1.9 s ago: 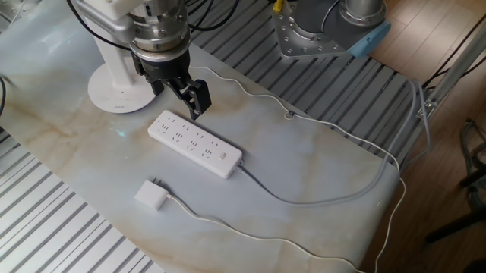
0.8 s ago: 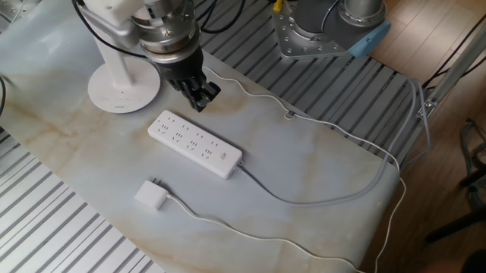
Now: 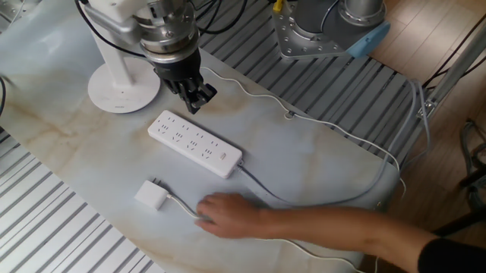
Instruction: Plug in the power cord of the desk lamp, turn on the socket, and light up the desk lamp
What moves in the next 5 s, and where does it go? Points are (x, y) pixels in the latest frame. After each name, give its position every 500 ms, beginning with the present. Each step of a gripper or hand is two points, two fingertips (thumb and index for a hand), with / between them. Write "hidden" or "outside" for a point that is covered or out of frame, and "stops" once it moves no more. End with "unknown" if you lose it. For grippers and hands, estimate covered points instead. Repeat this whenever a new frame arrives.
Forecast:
white power adapter plug: (151, 194) (155, 196) (177, 203) (239, 227) (239, 227) (237, 226) (231, 225) (194, 212) (159, 198) stops
human hand: (195, 221)/(197, 210) (199, 218)/(201, 208) (225, 225)/(226, 217) (288, 249)/(292, 240) (289, 249)/(292, 241) (286, 250)/(289, 242) (279, 252)/(281, 243) (237, 243)/(240, 235) (195, 233)/(199, 225) stops
gripper: (195, 108)/(195, 108) (195, 108)/(195, 108) (194, 105)/(194, 105) (197, 101)/(197, 101) (202, 121)/(201, 120) (203, 163)/(203, 163) (216, 189)/(216, 189) (224, 197)/(223, 197) (222, 182)/(222, 182) (221, 172)/(220, 172) (218, 177)/(218, 177)

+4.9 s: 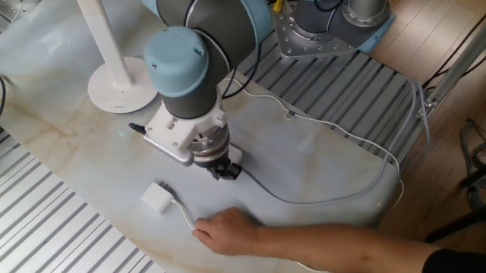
white power adapter plug: (156, 197) (156, 197) (156, 197) (156, 193) (157, 192) (159, 194) (158, 193) (160, 186) (162, 183) (163, 183) (172, 174)
human hand: (192, 232)/(196, 224) (192, 231)/(196, 224) (192, 231)/(196, 224) (200, 209)/(204, 214) (205, 199)/(208, 209) (200, 200)/(204, 206) (172, 202)/(175, 188) (162, 197)/(171, 188) (168, 190)/(172, 196) (175, 189)/(166, 198) (181, 189)/(172, 192)
gripper: (219, 175)/(218, 175) (207, 174)/(207, 174) (178, 168)/(178, 168) (170, 172)/(165, 169) (179, 174)/(166, 170) (184, 170)/(163, 164) (178, 161)/(167, 159) (177, 143)/(177, 143) (192, 140)/(178, 134) (196, 142)/(172, 144) (201, 149)/(178, 157)

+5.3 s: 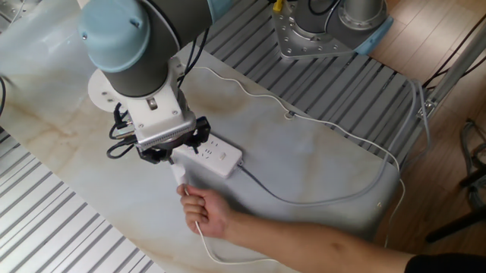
white power adapter plug: (178, 171) (179, 168) (180, 167) (180, 167) (180, 165) (174, 157) (177, 142) (180, 124) (176, 117) (178, 112) (178, 112)
human hand: (187, 187)/(178, 190) (188, 184)/(179, 188) (189, 183)/(180, 187) (188, 182)/(179, 187) (195, 185)/(187, 190) (234, 202)/(228, 212) (301, 217)/(300, 220) (322, 223)/(323, 217) (317, 215)/(313, 200) stops
gripper: (197, 150)/(174, 160) (192, 155)/(169, 165) (191, 159)/(169, 169) (190, 163)/(172, 171) (182, 166)/(182, 166) (174, 158)/(174, 158) (176, 140)/(176, 140) (180, 126)/(180, 126) (174, 119)/(174, 119) (177, 113)/(177, 114) (176, 114)/(176, 114)

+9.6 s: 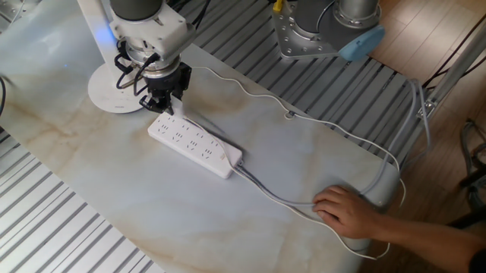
white power adapter plug: (175, 106) (171, 113) (168, 119) (168, 120) (168, 120) (168, 120) stops
gripper: (175, 108)/(174, 108) (170, 113)/(169, 113) (167, 120)/(166, 120) (167, 123)/(166, 123) (166, 121)/(166, 122) (166, 122)/(166, 123) (167, 122)/(166, 122) (168, 122)/(168, 122) (169, 125)/(168, 125) stops

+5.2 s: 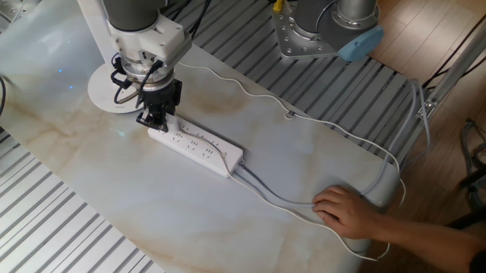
human hand: (317, 212)/(313, 200) (317, 212)/(313, 200) (317, 212)/(313, 200) (317, 212)/(313, 200) (303, 241)/(295, 232) (279, 239)/(272, 236) stops
gripper: (168, 128)/(168, 128) (174, 117)/(159, 135) (175, 101)/(158, 123) (170, 94)/(161, 103) (175, 98)/(175, 98) (197, 111)/(197, 111) (212, 134)/(212, 134) (214, 155)/(213, 155) (217, 160)/(217, 160) (220, 160)/(219, 160) (221, 157)/(221, 157)

